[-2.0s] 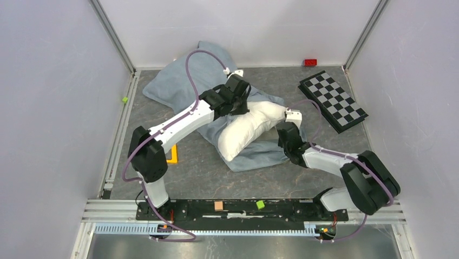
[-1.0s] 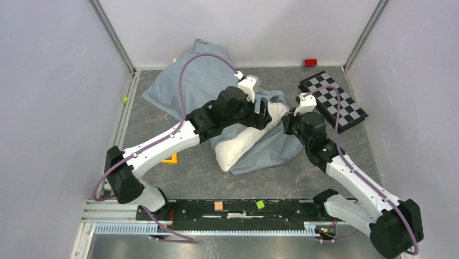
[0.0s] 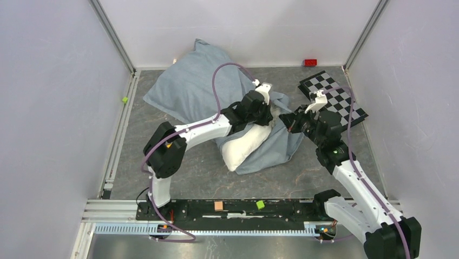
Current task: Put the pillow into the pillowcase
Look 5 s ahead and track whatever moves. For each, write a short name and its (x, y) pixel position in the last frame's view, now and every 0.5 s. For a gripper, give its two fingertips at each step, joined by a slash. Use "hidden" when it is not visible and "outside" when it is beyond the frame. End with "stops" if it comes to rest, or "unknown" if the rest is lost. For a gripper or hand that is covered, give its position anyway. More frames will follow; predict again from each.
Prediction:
white pillow: (224, 109) (224, 109) (223, 109) (215, 111) (201, 111) (197, 109) (197, 109) (197, 109) (195, 107) stops
blue-grey pillowcase: (219, 108) (219, 108) (221, 109) (214, 109) (201, 110) (197, 109) stops
robot's left gripper: (271, 118)/(271, 118) (274, 112)/(282, 111) (234, 112)/(255, 116) (235, 130)/(239, 131) (230, 117)/(230, 117) (234, 113)/(234, 113) (234, 112)/(234, 112) (234, 112)/(234, 112) (237, 119)/(258, 124) (241, 121)/(243, 122) (242, 115)/(242, 115)
robot's right gripper: (280, 115)/(280, 115) (281, 122)/(281, 122) (278, 124)/(278, 124) (266, 117)/(266, 117) (258, 101)/(259, 101) (261, 122)/(266, 121) (259, 125)/(266, 126) (258, 123)/(266, 125) (265, 126)/(265, 126) (267, 126)/(267, 126) (261, 142)/(261, 142)

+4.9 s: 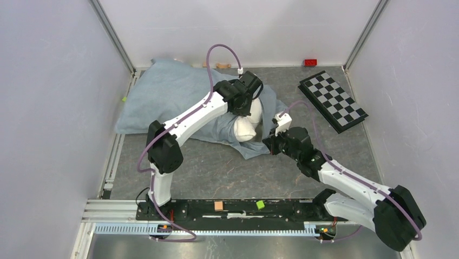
robot's left gripper: (242, 114)/(242, 114) (243, 125)/(243, 125) (246, 129)/(247, 129) (238, 121)/(248, 120) (233, 118)/(245, 117) (238, 113)/(238, 113) (243, 116)/(243, 116) (249, 113)/(249, 113) (234, 115)/(234, 115) (238, 117)/(238, 117) (240, 116)/(240, 116)
robot's right gripper: (262, 141)/(262, 141) (251, 146)/(251, 146) (263, 126)/(263, 126) (270, 127)/(277, 125) (257, 122)/(265, 120) (266, 128)/(268, 128) (265, 118)/(271, 117) (259, 116)/(267, 114) (263, 115)/(273, 112) (263, 100)/(263, 100) (254, 108)/(260, 107)

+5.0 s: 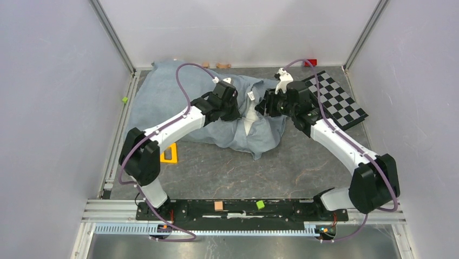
robot's left gripper: (240, 116)/(240, 116) (238, 118)/(238, 118) (232, 120)/(232, 120) (239, 117)/(239, 117) (214, 123)/(214, 123) (231, 129)/(231, 129) (229, 121)/(229, 121) (229, 120)/(229, 120) (237, 109)/(237, 109) (245, 114)/(245, 114) (251, 121)/(251, 121)
robot's right gripper: (255, 108)/(262, 107) (249, 119)/(258, 116) (254, 132)/(267, 127) (240, 127)/(246, 124) (249, 124)/(250, 124) (238, 117)/(238, 117) (240, 132)/(249, 129) (245, 99)/(259, 95) (250, 108)/(250, 108) (236, 102)/(236, 102) (240, 111)/(250, 113)

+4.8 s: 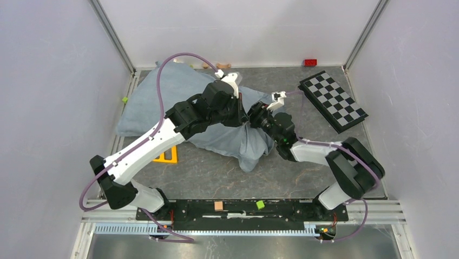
white pillow: (188, 104) (188, 106) (191, 110) (213, 97) (221, 92) (223, 92) (223, 92) (222, 92) (222, 95) (222, 100) (222, 105)
blue-grey pillowcase: (197, 110) (199, 112) (202, 116) (223, 110) (230, 107) (231, 107) (230, 106) (230, 106) (230, 109) (229, 116) (228, 123)
robot's left gripper: (249, 119)/(249, 119) (252, 122)/(252, 122) (249, 151)/(249, 151) (232, 144)/(232, 144) (226, 133)/(226, 133) (224, 129)/(226, 129) (199, 159)/(210, 158) (212, 171)/(219, 169) (219, 165)/(219, 165) (206, 154)/(206, 154) (198, 177)/(201, 177)
robot's right gripper: (235, 109)/(242, 111) (252, 122)/(265, 122) (255, 86)/(273, 84) (266, 114)/(268, 114) (273, 115)/(287, 115) (273, 121)/(281, 121) (279, 114)/(279, 114) (282, 111)/(282, 111) (288, 105)/(288, 105) (309, 84)/(309, 84) (309, 108)/(316, 107)

